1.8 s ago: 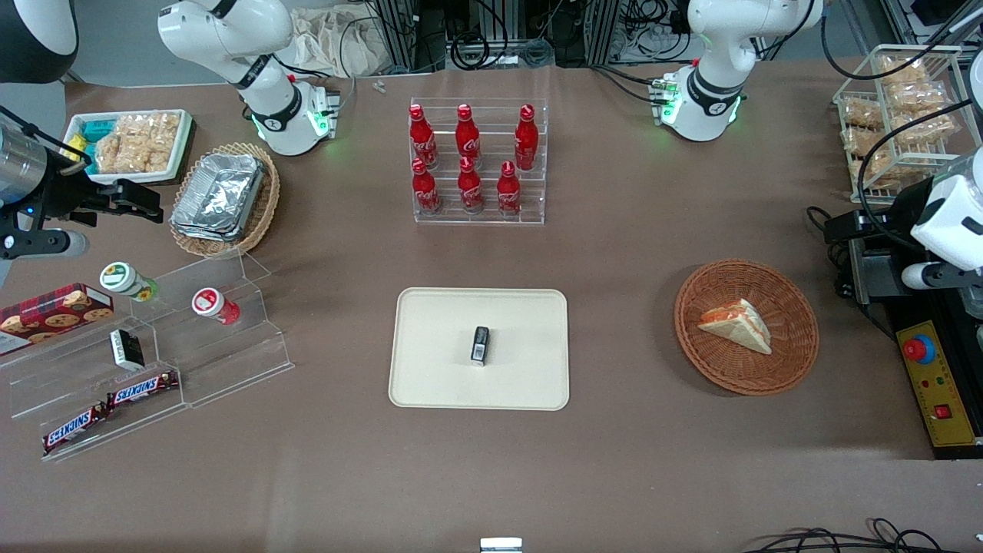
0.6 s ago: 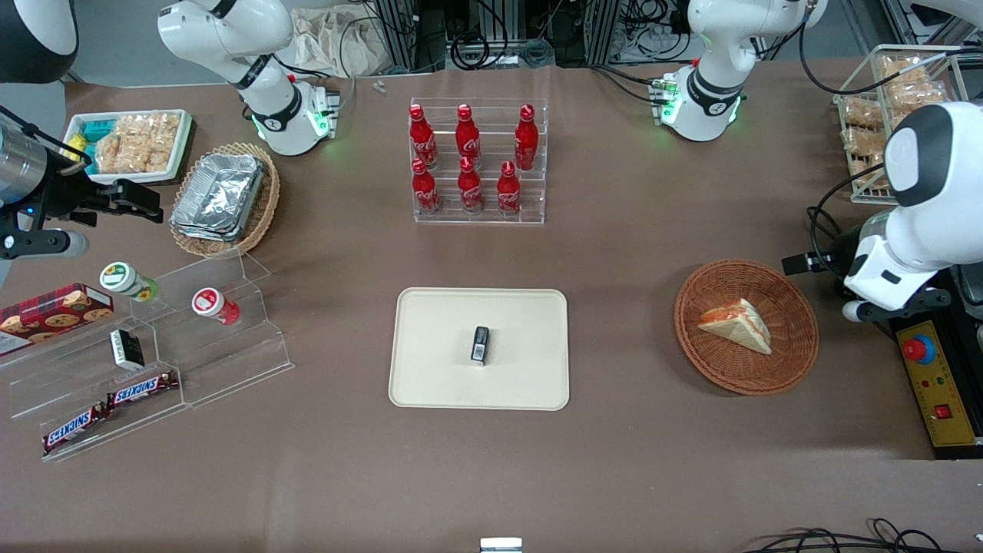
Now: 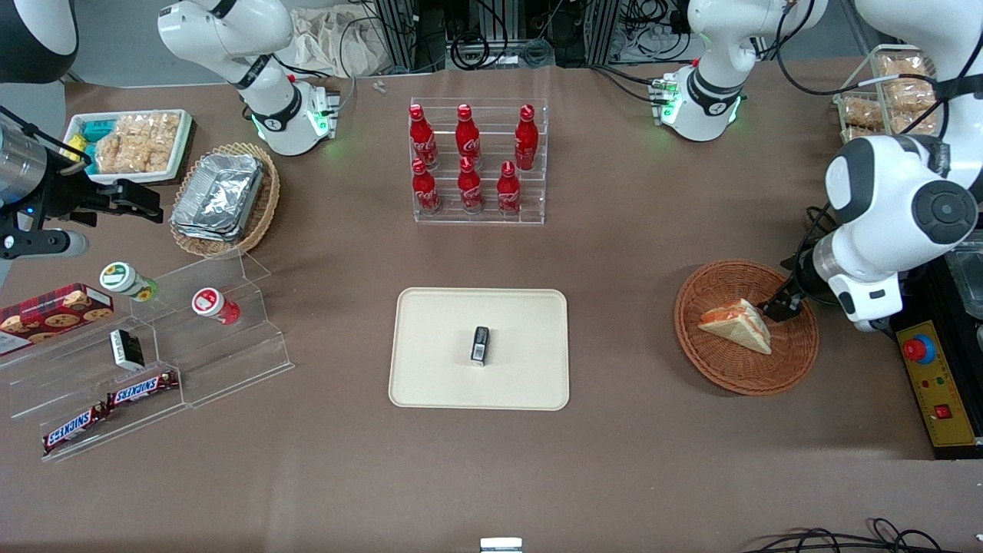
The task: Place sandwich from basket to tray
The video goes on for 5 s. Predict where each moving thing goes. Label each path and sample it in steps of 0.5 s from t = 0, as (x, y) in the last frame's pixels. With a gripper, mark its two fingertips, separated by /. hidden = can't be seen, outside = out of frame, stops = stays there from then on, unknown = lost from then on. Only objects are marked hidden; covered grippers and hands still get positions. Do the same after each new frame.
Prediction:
triangular sandwich: (737, 326) (737, 326) (737, 326) (737, 326) (737, 326) (737, 326) (736, 320) (729, 295) (723, 270) (673, 275) (616, 286)
gripper: (773, 312)/(792, 273) (763, 324)/(766, 282) (753, 328)/(756, 287) (751, 331)/(753, 291) (752, 333)/(754, 293) (750, 335)/(752, 295) (746, 330)/(747, 305) (747, 306)/(748, 296) (735, 269)/(740, 262) (700, 253)/(708, 249) (628, 256)/(636, 255)

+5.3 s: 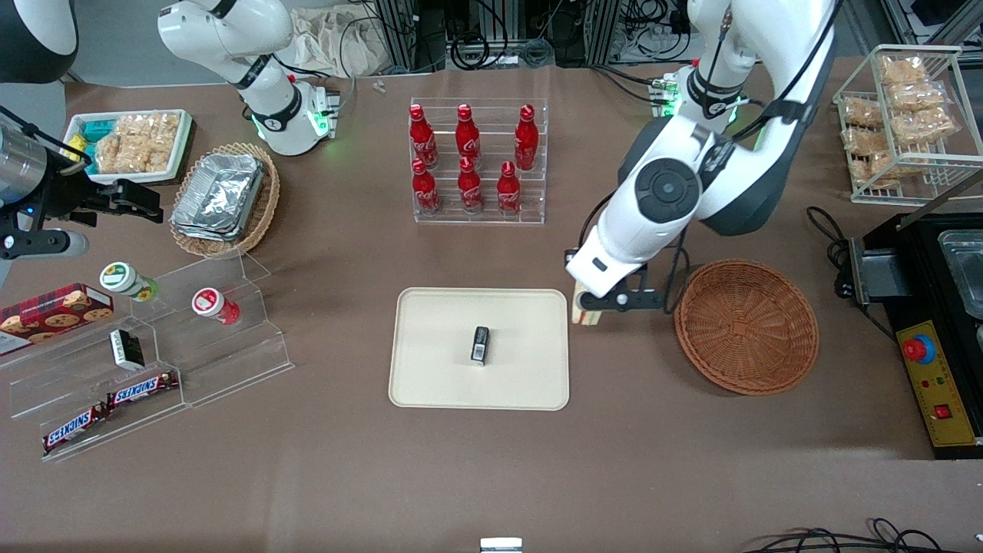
triangular sandwich: (587, 292) (560, 321) (553, 336) (553, 344) stops
gripper: (589, 277)/(597, 277) (560, 311)/(567, 311) (551, 326)/(557, 326) (553, 338)/(560, 338) (555, 344)/(563, 343) (545, 345)/(578, 342) (547, 340)/(588, 335) (583, 303)/(630, 300) (683, 259)/(738, 260) (754, 237)/(815, 232) (790, 236)/(850, 227)

